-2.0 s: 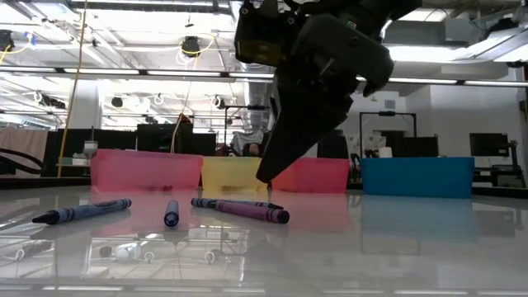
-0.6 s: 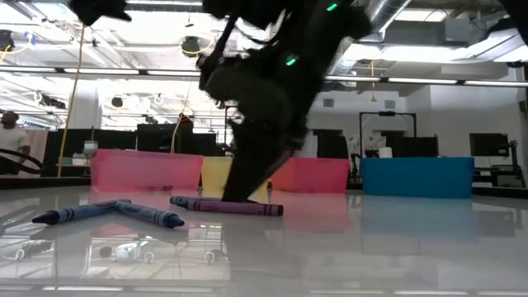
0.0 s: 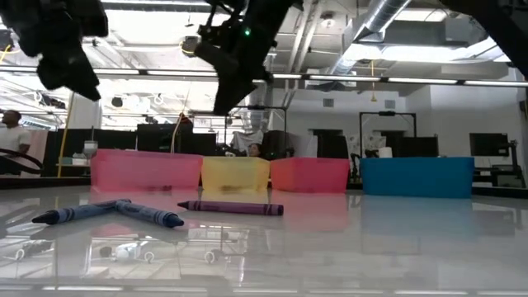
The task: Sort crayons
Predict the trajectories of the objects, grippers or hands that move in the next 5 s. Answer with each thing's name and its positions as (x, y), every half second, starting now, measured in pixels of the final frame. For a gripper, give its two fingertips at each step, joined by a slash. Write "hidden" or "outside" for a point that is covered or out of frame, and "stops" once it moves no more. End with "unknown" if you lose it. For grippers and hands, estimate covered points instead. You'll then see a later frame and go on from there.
blue crayon: (216, 113) (286, 122) (307, 148) hidden hidden hidden hidden hidden hidden hidden hidden
robot's left gripper: (102, 97)/(103, 83) (162, 43)/(160, 22) outside outside (166, 25)/(158, 3) outside outside (155, 1)/outside outside outside outside
robot's right gripper: (218, 115)/(218, 115) (285, 120)/(285, 120) (312, 146)/(313, 146) (304, 150)/(311, 147) (262, 78)/(267, 81) (257, 2)/(266, 12) (221, 79)/(228, 85) (201, 101)/(204, 105) (215, 107)/(223, 111) (220, 150)/(232, 147) (235, 200)/(245, 192)

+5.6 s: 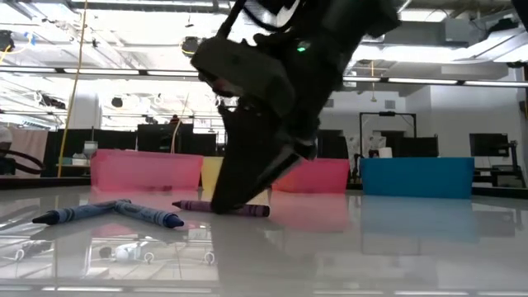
purple crayon: (222, 208) (214, 205) (183, 157) hidden hidden hidden hidden hidden hidden hidden hidden
robot's left gripper: outside outside outside (127, 23)/(125, 2) (120, 60)/(121, 40) outside outside (183, 13)/outside (218, 31)/(216, 10) outside outside
robot's right gripper: (220, 228)/(230, 226) (229, 229)/(230, 229) (185, 156)/(185, 156) (172, 98)/(172, 98) (169, 116)/(169, 116) (165, 140)/(172, 141) (167, 100)/(175, 103) (178, 56)/(191, 65) (223, 106)/(236, 113) (201, 147)/(212, 148) (154, 66)/(170, 77)

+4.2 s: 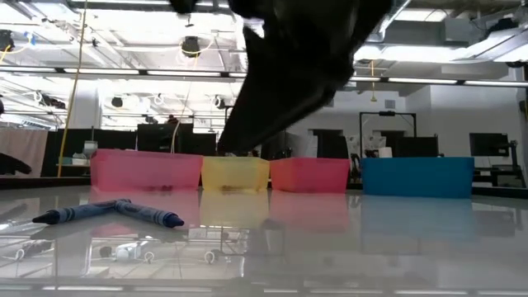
blue crayon: (148, 214) (148, 214) (148, 214) (148, 214) (148, 214) (148, 214) (148, 214) (148, 214) (148, 215) (147, 201) (157, 126)
blue crayon: (82, 212) (82, 212) (82, 212) (82, 212) (82, 212) (82, 212) (82, 212) (82, 212) (80, 212) (65, 211) (26, 208)
robot's left gripper: outside outside outside outside outside outside outside outside (31, 54)/outside (46, 89)/(2, 43) (51, 128)/(18, 91)
robot's right gripper: (226, 138)/(237, 141) (188, 135)/(200, 138) (136, 6)/(155, 27) outside (58, 123)/(95, 131) (113, 79)/(135, 84) (111, 110)/(148, 116) (124, 201)/(170, 188) (119, 290)/(158, 268) outside/(163, 295) (151, 178)/(152, 178)

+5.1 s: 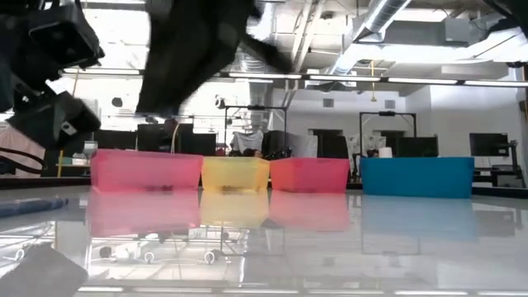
blue crayon: (158, 111) (218, 94) (269, 84) (287, 105) (295, 119) (299, 137) hidden hidden hidden hidden hidden
blue crayon: (18, 208) (11, 207) (5, 205) stops
robot's left gripper: (55, 137)/(21, 104) (56, 150)/(26, 119) (58, 148)/(31, 116) (70, 155)/(47, 127) (101, 150)/(88, 124) (114, 150)/(107, 128) (128, 151)/(126, 132) (122, 146)/(115, 125) (121, 64)/(83, 49) (22, 139)/outside outside
robot's right gripper: (156, 124)/(157, 124) (240, 45)/(240, 45) (270, 88)/(271, 88) (291, 111)/(292, 111) (291, 117)/(291, 117) (291, 144)/(291, 144) (303, 161)/(303, 161) (297, 160)/(306, 161) (300, 86)/(308, 94) (308, 59)/(315, 71) (340, 71)/(345, 81)

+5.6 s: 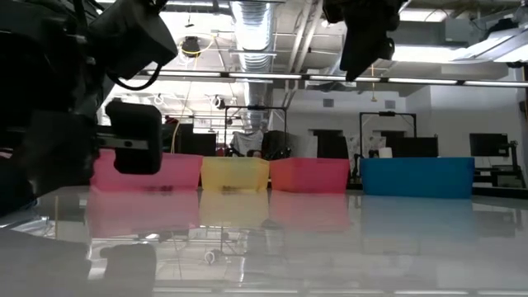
blue crayon: (5, 205) (33, 207) (102, 144) (212, 61) (250, 24) (252, 20) (253, 22) (260, 59) (283, 186) (300, 197) (300, 197)
robot's left gripper: outside outside (134, 107)/(133, 107) (229, 14)/(229, 14) outside outside outside outside outside (240, 42)/(240, 38) (276, 104)/(279, 96)
robot's right gripper: (341, 69)/(345, 79) (331, 58)/(335, 69) (318, 5)/(323, 23) outside outside outside/(299, 17) (243, 8)/(264, 35) (248, 31)/(258, 41) (261, 41)/(261, 41) outside outside

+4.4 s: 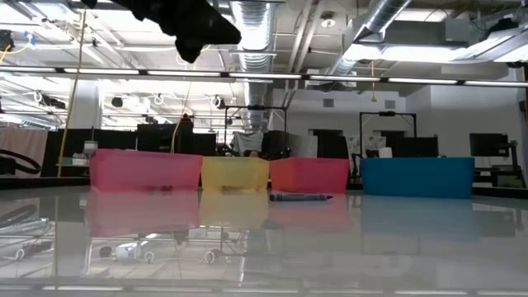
blue crayon: (300, 197) (300, 197) (300, 197) (301, 197) (299, 197) (293, 175) (289, 87) hidden hidden hidden hidden
robot's left gripper: (239, 37)/(239, 35) (271, 85)/(271, 74) (283, 158)/(289, 158) (288, 189)/(300, 188) (292, 190)/(293, 190) (276, 188)/(276, 188) (274, 64)/(275, 63) outside outside stops

